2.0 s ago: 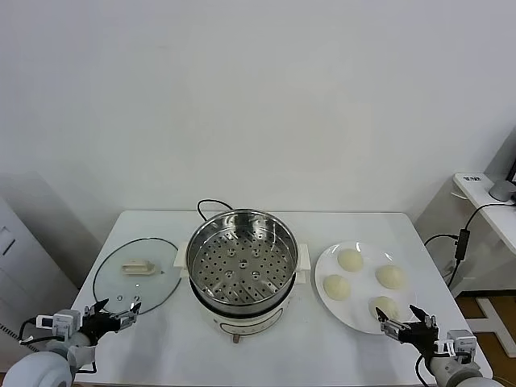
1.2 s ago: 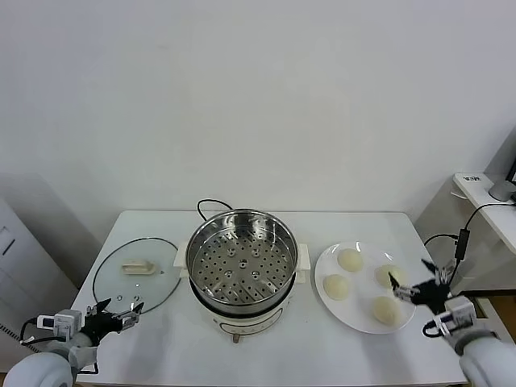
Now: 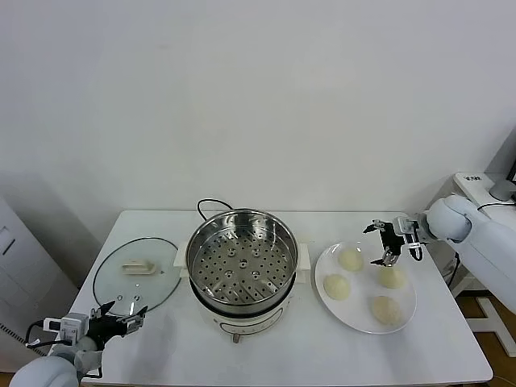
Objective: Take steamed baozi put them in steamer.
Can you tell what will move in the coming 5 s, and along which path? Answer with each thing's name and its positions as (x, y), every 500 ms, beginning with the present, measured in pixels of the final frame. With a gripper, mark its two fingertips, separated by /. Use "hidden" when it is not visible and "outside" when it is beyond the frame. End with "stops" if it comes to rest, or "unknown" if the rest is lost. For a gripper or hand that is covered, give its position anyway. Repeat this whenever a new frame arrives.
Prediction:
white baozi: (350, 260) (350, 260) (350, 260) (350, 260) (326, 234) (303, 209) (283, 207) (267, 222) (250, 237) (246, 241) (246, 241)
robot's right gripper: (366, 238)/(372, 266) (354, 244)/(362, 271) (351, 249)/(357, 268) (350, 254)/(355, 268) (341, 229)/(347, 242) (297, 194)/(308, 206) (253, 203)/(268, 211) (246, 225)/(262, 228) (241, 238)/(257, 241) (233, 237)/(262, 241) (256, 221)/(287, 229)

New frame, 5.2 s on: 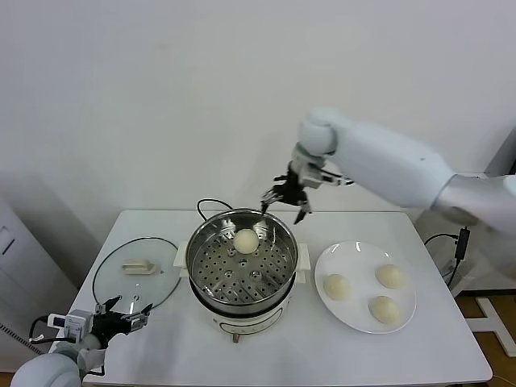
white baozi: (336, 287) (336, 287) (336, 287) (336, 287) (336, 287) (336, 286) (336, 270) (320, 237) (278, 224) (239, 237) (223, 251)
robot's right gripper: (280, 217)/(311, 228) (325, 226)/(348, 250) (335, 246)/(351, 272) (336, 264)/(349, 290) (335, 277)/(346, 301) (338, 284)/(344, 298) (341, 259)/(346, 273) (319, 222)/(324, 237) (271, 218)/(272, 234) (241, 238)/(240, 254) (228, 249)/(227, 265)

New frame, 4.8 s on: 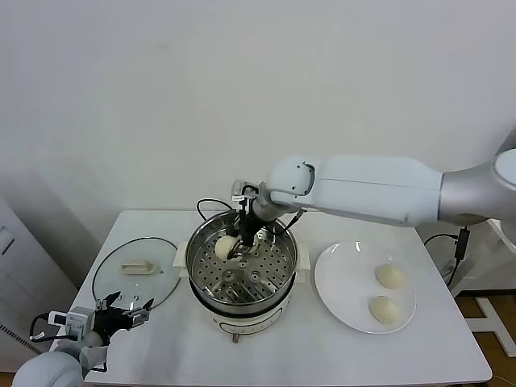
white baozi: (227, 248) (218, 256) (215, 260) stops
white baozi: (385, 310) (385, 310) (385, 310) (385, 310) (385, 310) (385, 310) (385, 310) (385, 310) (385, 310) (377, 288) (339, 245)
robot's right gripper: (232, 246)/(231, 262) (224, 253)/(222, 269) (225, 243)/(222, 272) (277, 220)/(277, 249) (352, 237)/(359, 266) (375, 266)/(387, 295) (379, 282)/(394, 312) (381, 295)/(397, 324) (384, 304)/(392, 321) (378, 288)/(387, 305) (326, 230)/(337, 246)

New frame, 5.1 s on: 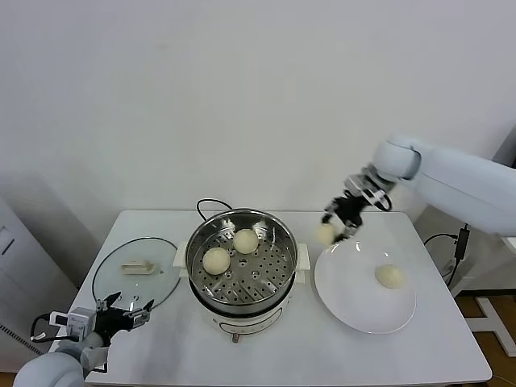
white baozi: (327, 234) (264, 231) (244, 272) (241, 285) stops
robot's right gripper: (311, 224)/(323, 239) (253, 234)/(270, 245) (237, 273)/(257, 277) (233, 287)/(254, 287) (225, 283)/(259, 281) (248, 225)/(279, 237) (321, 199)/(343, 222) (370, 217)/(388, 242) (383, 238)/(399, 263) (385, 253)/(399, 278) (385, 264)/(398, 286)

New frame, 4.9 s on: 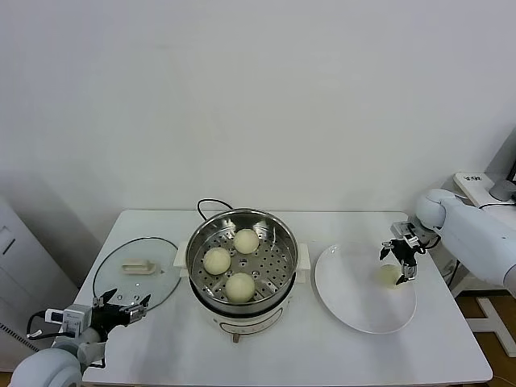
white baozi: (390, 277) (390, 277) (382, 266) (370, 248) (345, 241) (314, 242) (282, 243) (274, 252) (272, 260) stops
robot's left gripper: (116, 292)/(148, 297) (116, 293)/(148, 298) (117, 293)/(149, 298) (116, 291)/(148, 296) (116, 289)/(148, 295) (116, 289)/(148, 294) (115, 288)/(147, 293) (114, 288)/(146, 294) (114, 289)/(146, 295) (112, 285)/(144, 289) (111, 273)/(143, 276)
robot's right gripper: (385, 262)/(398, 285) (388, 270)/(399, 287) (392, 268)/(400, 283) (376, 245)/(384, 260) (337, 221)/(342, 237) (298, 222)/(302, 238) (281, 234)/(283, 252) (277, 245)/(278, 263) (276, 246)/(278, 274) (278, 213)/(274, 241) (306, 165)/(291, 187)

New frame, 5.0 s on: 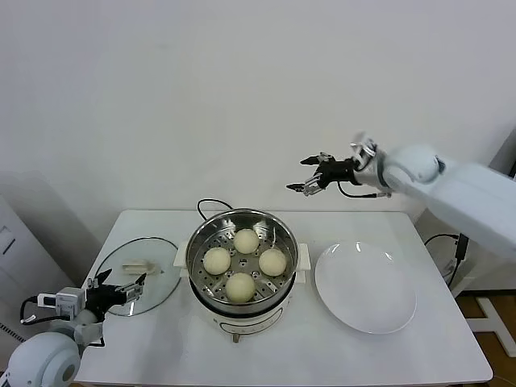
glass lid with cream handle: (137, 276) (137, 276) (137, 276) (137, 276) (137, 276) (137, 276) (137, 276) (137, 276) (134, 272) (120, 255) (110, 234)
robot's left gripper: (111, 273)/(143, 276) (110, 269)/(143, 272) (94, 263)/(128, 274) (95, 258)/(120, 277) (123, 253)/(134, 273) (133, 254)/(138, 273) (131, 250)/(135, 269) (134, 245)/(137, 262) (135, 250)/(137, 256) (121, 235)/(121, 236) (109, 207)/(110, 209)
robot's right gripper: (306, 165)/(291, 187) (336, 164)/(314, 180) (370, 201)/(344, 210) (388, 238)/(360, 244) (390, 258)/(362, 261) (387, 264)/(358, 267) (384, 266)/(356, 270) (386, 270)/(358, 274) (389, 270)/(361, 274) (389, 268)/(360, 272) (394, 267)/(365, 271)

